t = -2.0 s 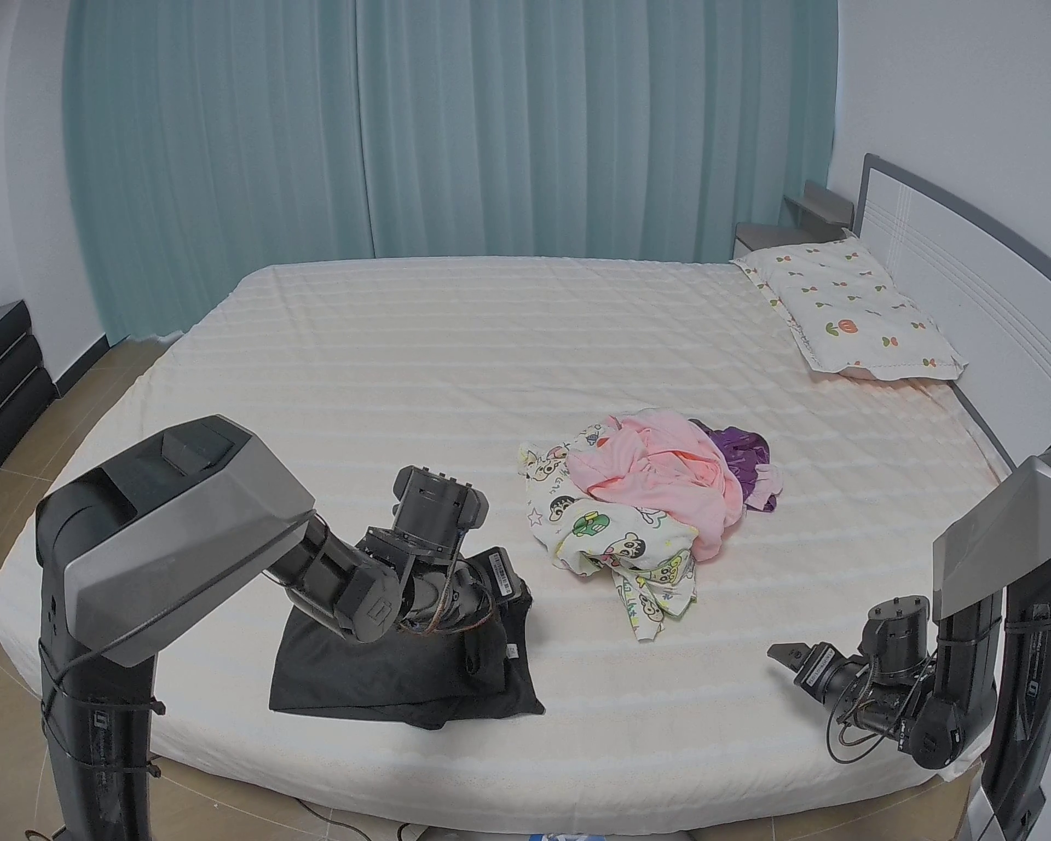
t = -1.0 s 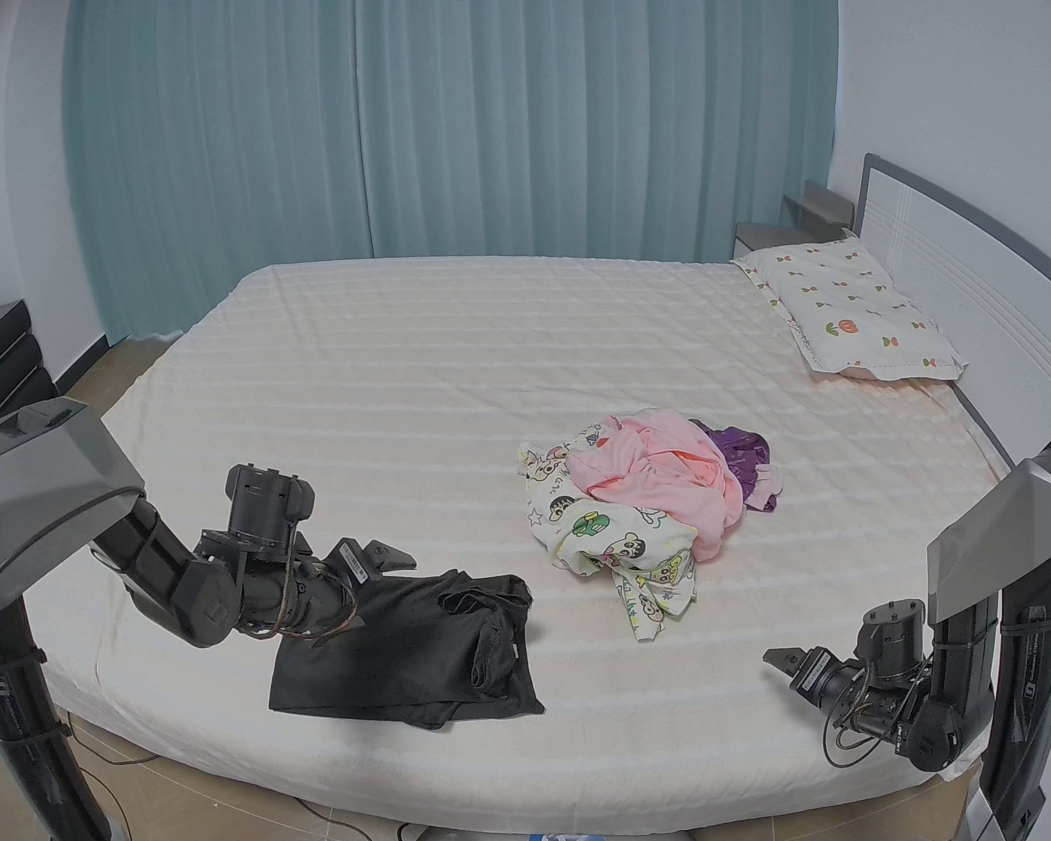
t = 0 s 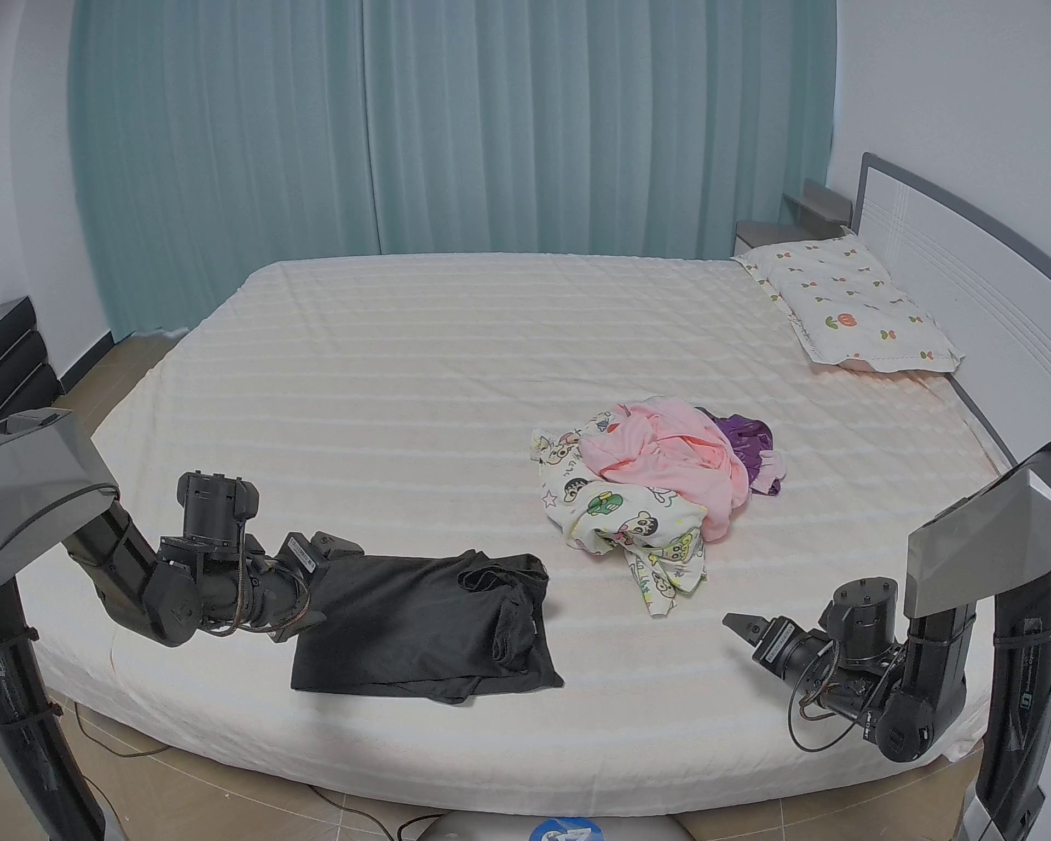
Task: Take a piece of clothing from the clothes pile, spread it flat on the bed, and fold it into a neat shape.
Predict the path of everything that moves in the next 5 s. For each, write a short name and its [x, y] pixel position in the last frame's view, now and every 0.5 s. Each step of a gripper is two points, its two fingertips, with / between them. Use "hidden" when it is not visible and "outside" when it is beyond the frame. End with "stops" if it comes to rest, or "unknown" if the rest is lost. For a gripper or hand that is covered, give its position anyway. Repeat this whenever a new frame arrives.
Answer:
black garment: [429, 627] [499, 630] [544, 638] [572, 650] [600, 662] [611, 666] stops
robot's left gripper: [320, 613]/[357, 551] [303, 608]/[334, 545] stops
robot's right gripper: [728, 610]/[773, 646] [675, 564]/[723, 599] [619, 552]/[674, 585] [599, 569]/[658, 596] [625, 552]/[680, 580] [668, 545]/[719, 576] [696, 562]/[716, 573] [722, 559]/[725, 561] [710, 559]/[759, 592] [708, 629]/[760, 651] [741, 659]/[744, 660]

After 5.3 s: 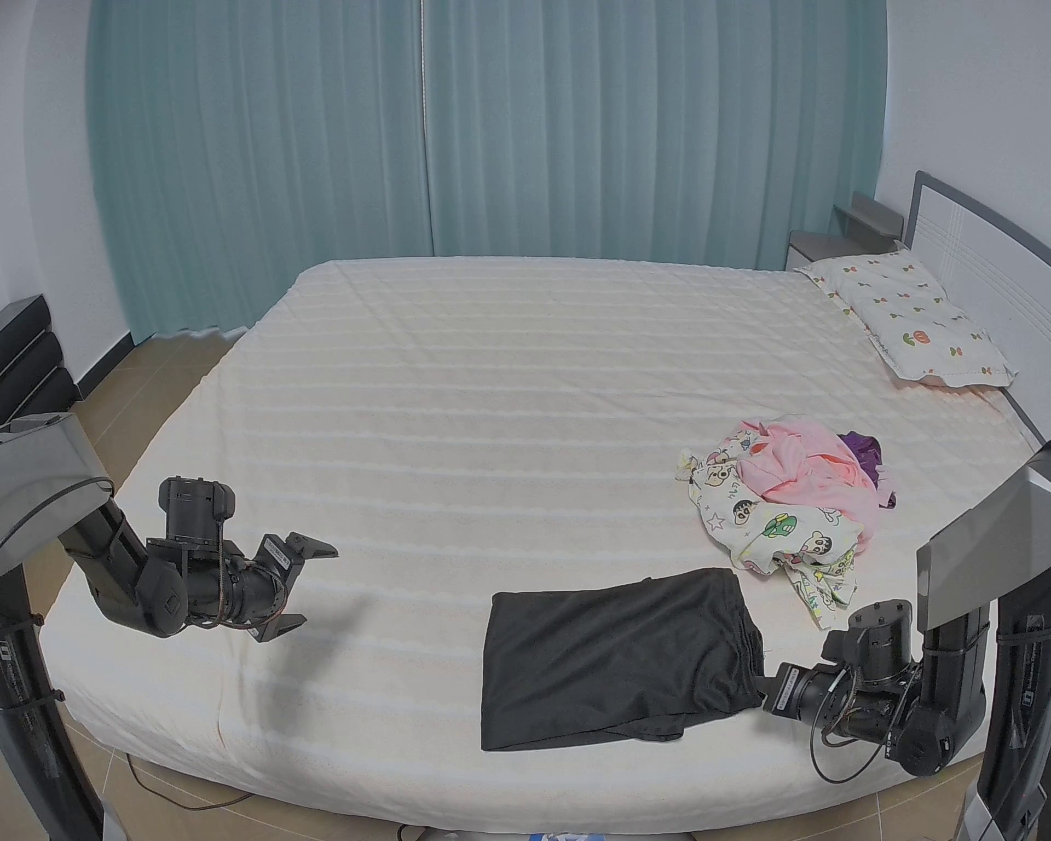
robot's right gripper: [759, 680]/[761, 680] [777, 679]/[780, 680] [766, 683]/[798, 688] [742, 595]/[786, 613] [702, 565]/[739, 581] [723, 562]/[726, 564] [714, 552]/[748, 575] [727, 601]/[769, 624] [767, 678]/[777, 680] [783, 690]/[786, 690] [777, 676]/[821, 689]

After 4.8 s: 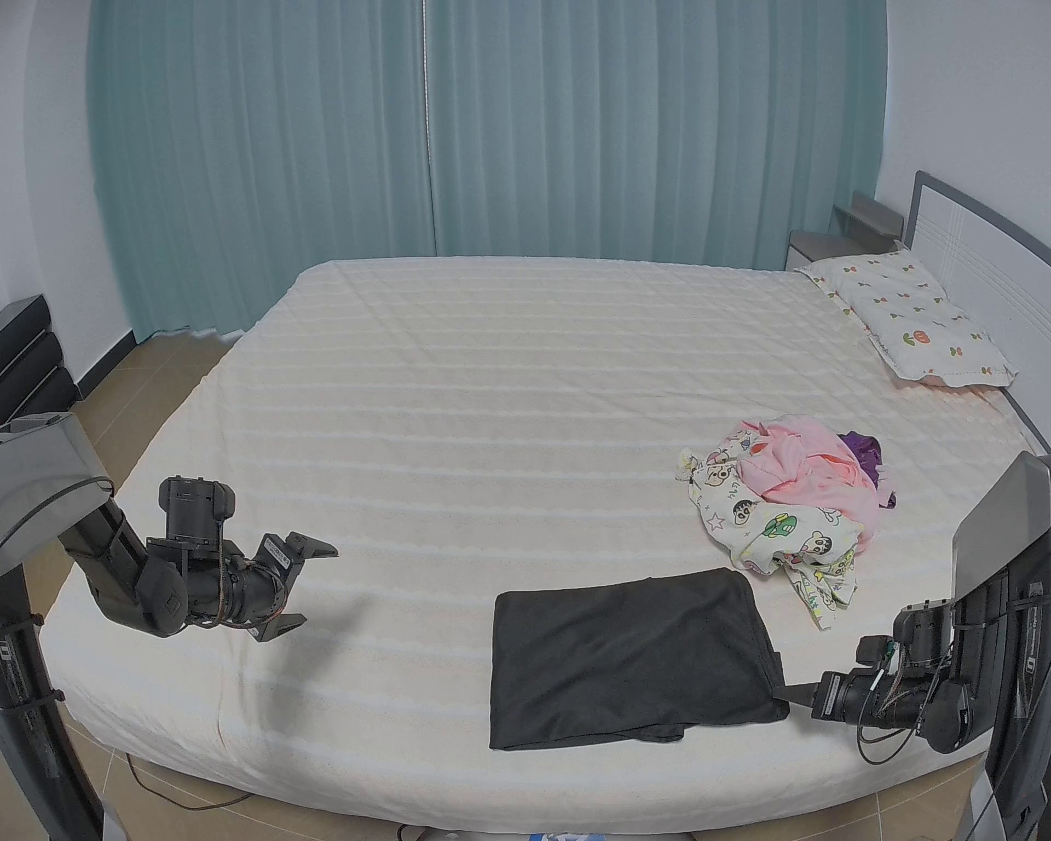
black garment: [634, 662] [634, 662] [631, 634] [631, 623] [573, 626] [546, 631] [530, 634] [530, 634] [530, 634] [525, 634] [516, 634]
robot's left gripper: [305, 616]/[335, 552] [306, 617]/[336, 553] [306, 618]/[336, 554] [307, 616]/[337, 552] [342, 615]/[379, 553] [389, 634]/[451, 610] [391, 633]/[456, 614] [380, 618]/[444, 597] [401, 627]/[462, 609] [412, 624]/[418, 622] [399, 621]/[405, 618]
robot's right gripper: [776, 688]/[809, 694] [798, 640]/[836, 666] [804, 628]/[844, 654] [802, 627]/[842, 652] [785, 635]/[827, 656] [784, 635]/[826, 657] [783, 638]/[825, 660] stops

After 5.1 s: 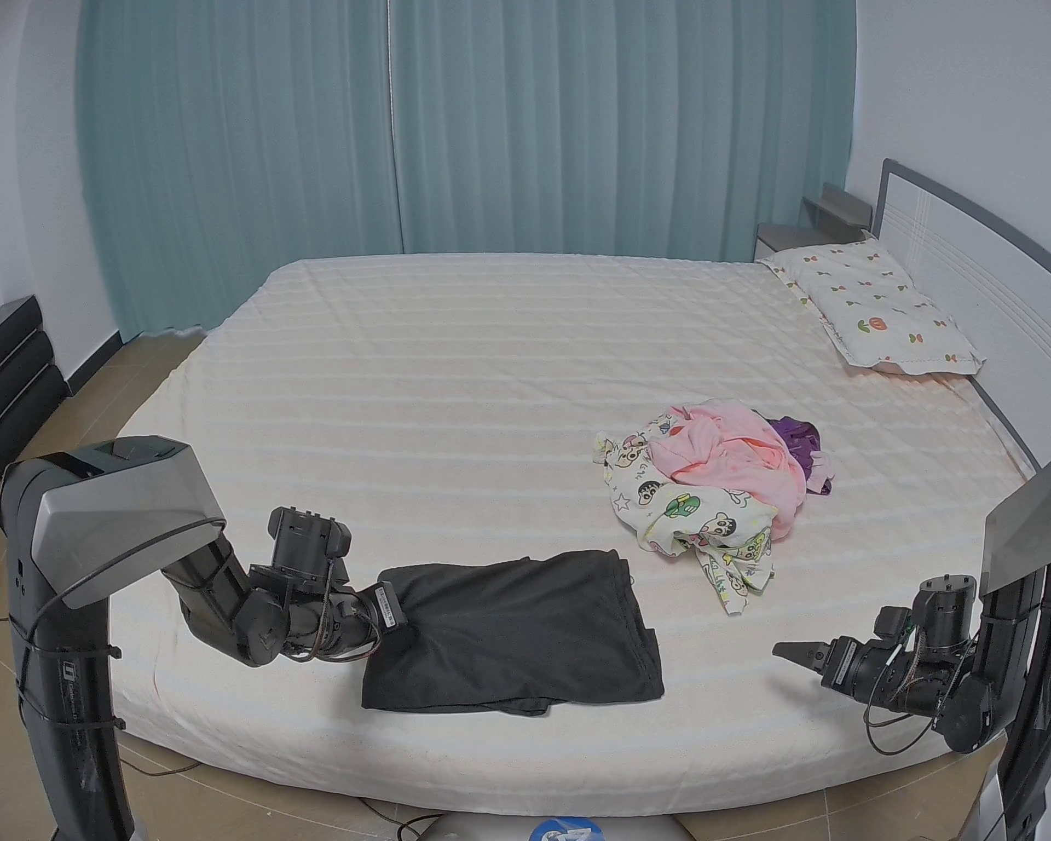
black garment: [514, 634] [499, 634] [484, 636] [484, 638] [488, 642] stops
robot's left gripper: [397, 620]/[403, 618] [387, 617]/[392, 614] [370, 615]/[375, 612] [370, 616]/[375, 613] [372, 627]/[387, 618] [339, 621]/[392, 584] [333, 608]/[383, 568] [345, 600]/[395, 560] [371, 596]/[415, 565] [378, 570]/[381, 567] [363, 584]/[391, 563]
robot's right gripper: [778, 644]/[821, 665] [772, 644]/[815, 664] [759, 644]/[803, 663] [729, 642]/[776, 660] [703, 641]/[752, 657] [628, 659]/[687, 668] [580, 676]/[639, 680] [621, 688]/[625, 689] [624, 690]/[627, 690] [623, 690]/[627, 690] [613, 695]/[634, 695]

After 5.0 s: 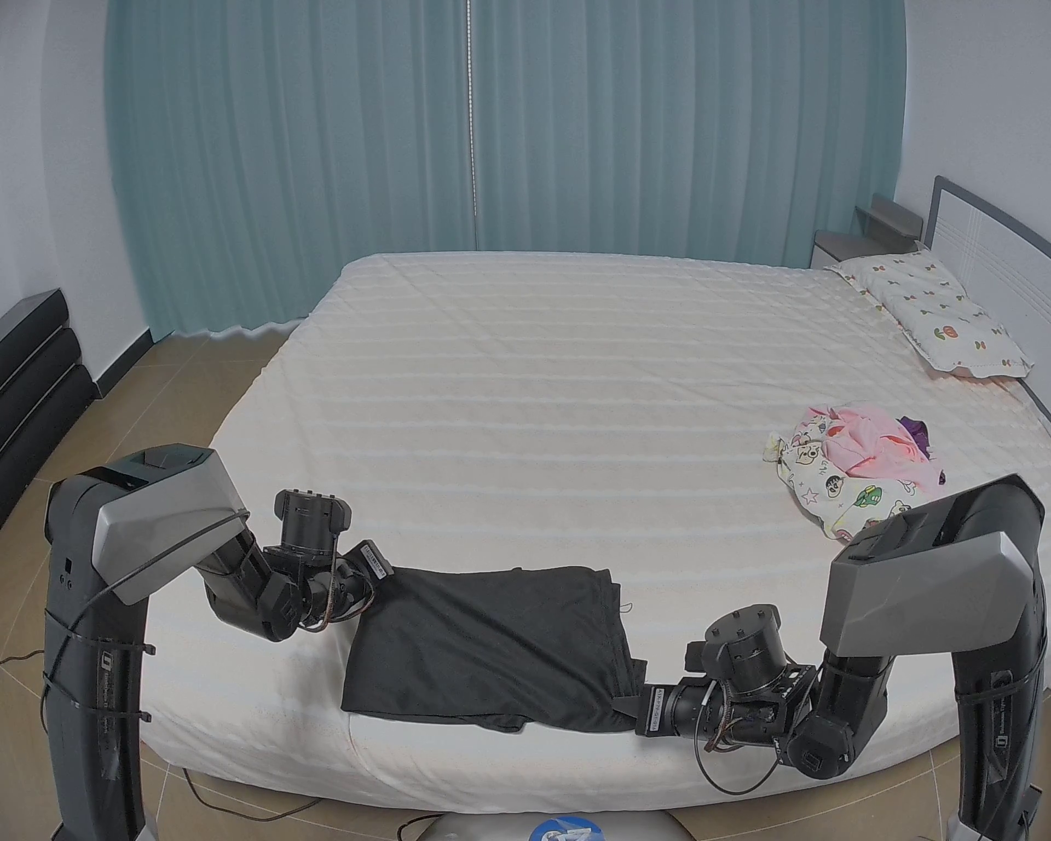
robot's left gripper: [363, 584]/[391, 563] [339, 592]/[385, 546] [327, 594]/[370, 544] [327, 595]/[369, 545] [327, 595]/[369, 546] [327, 595]/[369, 546] [320, 572]/[364, 520] [258, 476]/[313, 417] [80, 428]/[143, 380] outside/[30, 486] outside
robot's right gripper: [613, 695]/[634, 695] [602, 601]/[662, 615] [569, 560]/[627, 578] [597, 565]/[600, 566] [605, 555]/[609, 556] [596, 541]/[635, 558] [637, 495]/[691, 525] [759, 437]/[816, 466] [946, 460]/[1000, 452] [1019, 607]/outside outside

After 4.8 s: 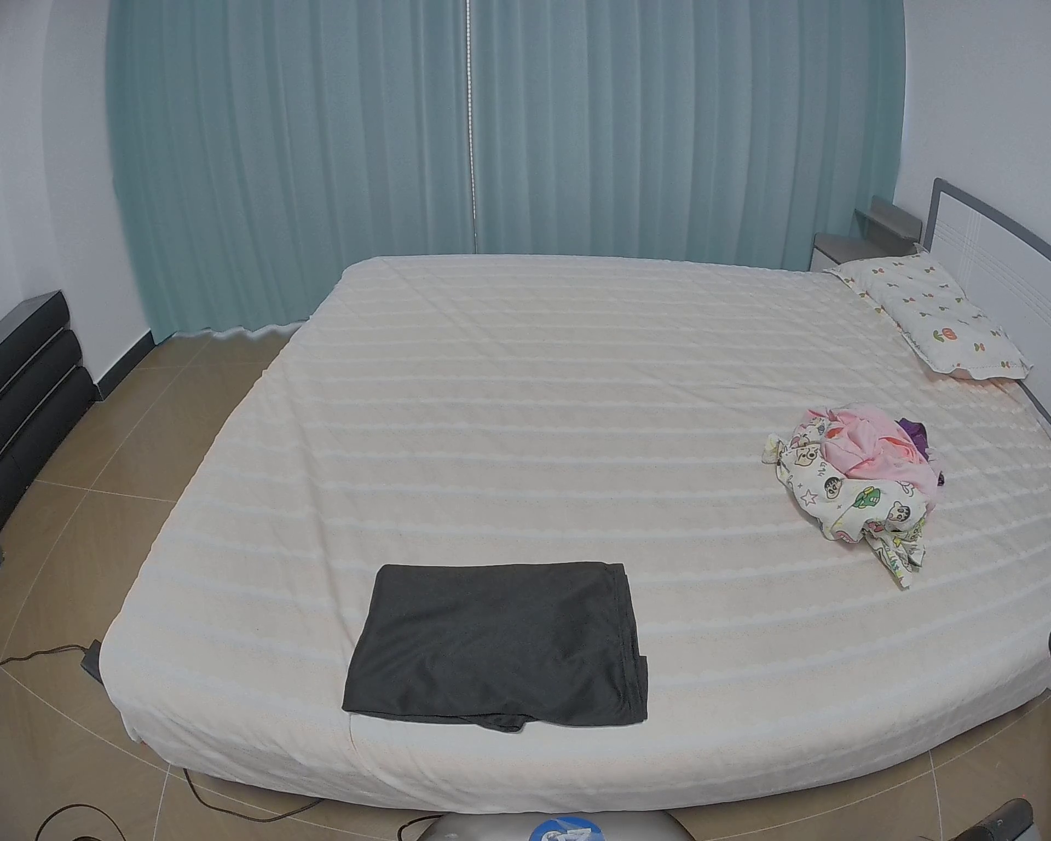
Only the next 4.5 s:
robot's left gripper: outside outside outside/[29, 682] [13, 701]/[85, 728] [55, 701]/[132, 746] [59, 703]/[136, 751] [56, 702]/[131, 746] stops
robot's right gripper: outside [1030, 678]/outside [992, 693]/outside [973, 717]/[1034, 667] [982, 715]/[1041, 664] stops

